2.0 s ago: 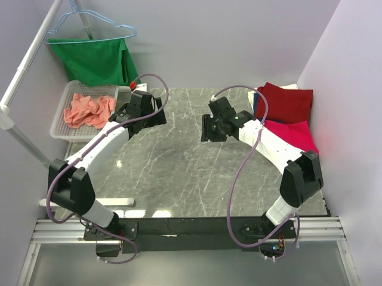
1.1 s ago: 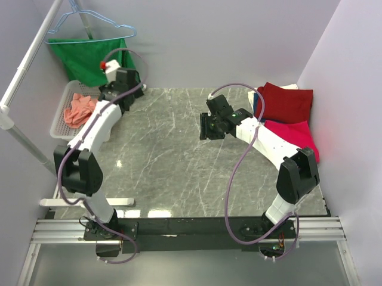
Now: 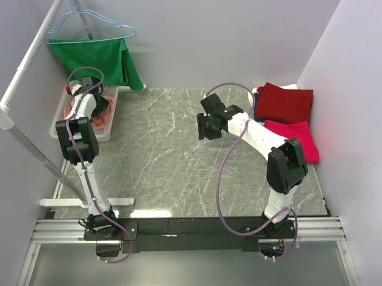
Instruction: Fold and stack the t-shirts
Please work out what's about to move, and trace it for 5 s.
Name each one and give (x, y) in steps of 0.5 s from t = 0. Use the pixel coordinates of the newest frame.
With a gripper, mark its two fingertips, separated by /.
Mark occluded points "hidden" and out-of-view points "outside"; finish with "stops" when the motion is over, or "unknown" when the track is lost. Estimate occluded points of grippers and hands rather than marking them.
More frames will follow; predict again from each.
salmon pink t-shirt: (89, 111) (89, 111) (90, 111) (91, 111) (101, 107) (133, 88) (161, 122) (171, 152) (173, 158) (167, 149) (160, 141)
robot's left gripper: (91, 122)/(102, 110) (95, 118)/(97, 116) (98, 119)/(98, 119) (99, 106)/(99, 106) (123, 80)/(123, 80) (151, 47)/(151, 47) (145, 51)/(145, 51) (176, 82)/(176, 82) (170, 79)/(170, 79) (150, 67)/(150, 67) (147, 70)/(147, 70)
robot's right gripper: (199, 139)/(208, 138) (199, 137)/(207, 136) (200, 138)/(208, 138) (200, 141)/(208, 141) (201, 140)/(209, 140) (227, 119)/(234, 122) (230, 118)/(238, 122) (229, 124)/(239, 129) (207, 153)/(218, 153) (202, 175)/(213, 172) (196, 165)/(206, 163)

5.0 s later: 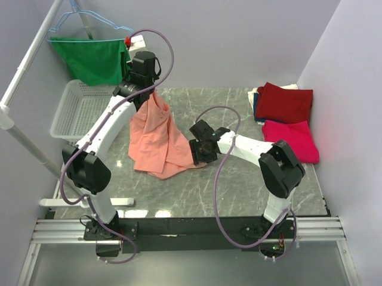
salmon pink t-shirt: (159, 140) (158, 139) (176, 126) (177, 138) (178, 150) (182, 152) (188, 150) stops
robot's left gripper: (147, 70)/(147, 70) (144, 74)/(144, 74) (127, 72)/(127, 72) (103, 84)/(103, 84) (103, 95)/(103, 95) (135, 130)/(135, 130) (128, 113)/(141, 108) (157, 130)/(171, 127) (185, 164)/(199, 165) (192, 184)/(206, 187) (192, 188)/(203, 191)
robot's right gripper: (196, 164)/(206, 162) (199, 161)/(199, 161) (232, 131)/(232, 131) (254, 117)/(254, 117) (256, 118)/(256, 118) (230, 131)/(230, 131) (232, 118)/(235, 120) (236, 113)/(244, 116) (242, 132)/(249, 135) (248, 137)/(256, 141) (251, 139)/(259, 143)

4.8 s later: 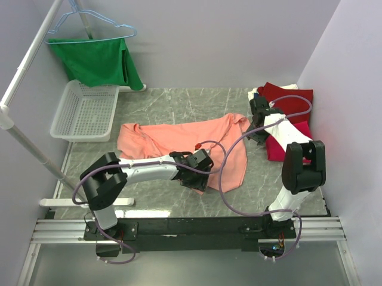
robot's left gripper: (192, 187)/(204, 190) (193, 188)/(204, 191) (196, 187)/(207, 191) (195, 188)/(201, 190) (185, 185)/(185, 185) (140, 123)/(140, 123) (118, 114)/(118, 114) (122, 125)/(122, 125) stops
robot's right gripper: (251, 139)/(258, 144) (251, 139)/(258, 143) (252, 140)/(258, 145) (252, 140)/(259, 145) (252, 140)/(259, 145) (253, 136)/(259, 140) (243, 135)/(249, 139) (226, 119)/(232, 122) (226, 123)/(232, 126) (226, 126)/(232, 129) (227, 129)/(229, 131)

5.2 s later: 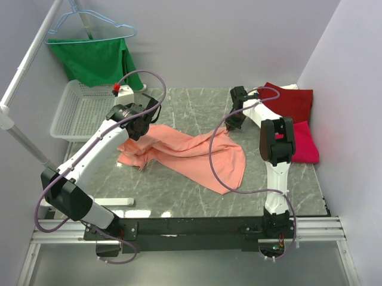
salmon pink t-shirt: (190, 154) (188, 144) (185, 113) (172, 127) (184, 152) (175, 144) (160, 131) (168, 152) (185, 169) (190, 161) (191, 153)
robot's left gripper: (119, 126)/(119, 126) (111, 107)/(111, 107) (95, 64)/(95, 64) (12, 62)/(12, 62) (89, 40)/(89, 40) (96, 33)/(96, 33) (35, 52)/(35, 52) (85, 25)/(85, 25) (151, 99)/(151, 99) (157, 91)/(157, 91) (148, 86)/(148, 86)
robot's right gripper: (228, 130)/(228, 130) (243, 108)/(243, 108) (297, 74)/(297, 74) (334, 103)/(334, 103) (298, 89)/(298, 89) (292, 96)/(292, 96) (302, 114)/(302, 114) (298, 104)/(298, 104) (254, 125)/(254, 125) (248, 106)/(248, 106) (260, 103)/(260, 103)

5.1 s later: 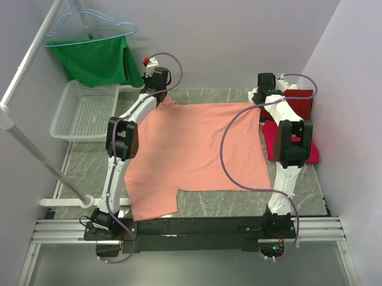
salmon pink t-shirt: (191, 151) (191, 153) (191, 153) (191, 151) (191, 152) (190, 155) (190, 160) (190, 163) stops
robot's left gripper: (148, 86)/(148, 86) (154, 89)/(154, 89) (150, 93)/(150, 93) (144, 88)/(144, 88) (137, 94)/(137, 94) (132, 105)/(132, 105) (130, 114)/(130, 114) (135, 128)/(135, 128) (140, 135)/(140, 135) (148, 118)/(148, 118) (145, 127)/(145, 127)
robot's right gripper: (260, 103)/(260, 103) (259, 108)/(259, 108) (259, 106)/(259, 106) (260, 106)/(260, 106) (265, 113)/(265, 113) (265, 118)/(265, 118) (264, 131)/(264, 131) (262, 141)/(262, 141) (241, 129)/(246, 133) (200, 133)/(203, 134) (170, 136)/(173, 136)

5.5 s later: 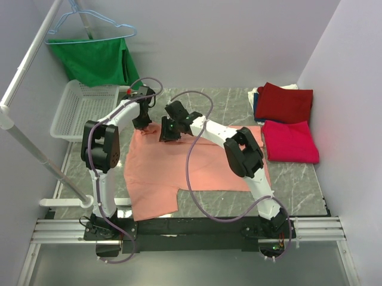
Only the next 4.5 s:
robot's left gripper: (142, 129)/(142, 129) (141, 132)/(141, 132) (141, 132)/(141, 132) (142, 132)/(142, 132) (142, 132)/(142, 132) (139, 127)/(139, 127) (135, 134)/(135, 134) (137, 150)/(137, 150) (135, 156)/(137, 156) (132, 146)/(137, 144)
robot's right gripper: (160, 141)/(164, 141) (154, 137)/(158, 138) (158, 138)/(162, 139) (162, 139)/(163, 139) (164, 140)/(164, 140) (168, 136)/(168, 136) (170, 141)/(170, 141) (174, 150)/(174, 150) (173, 153)/(174, 154) (192, 136)/(195, 136)

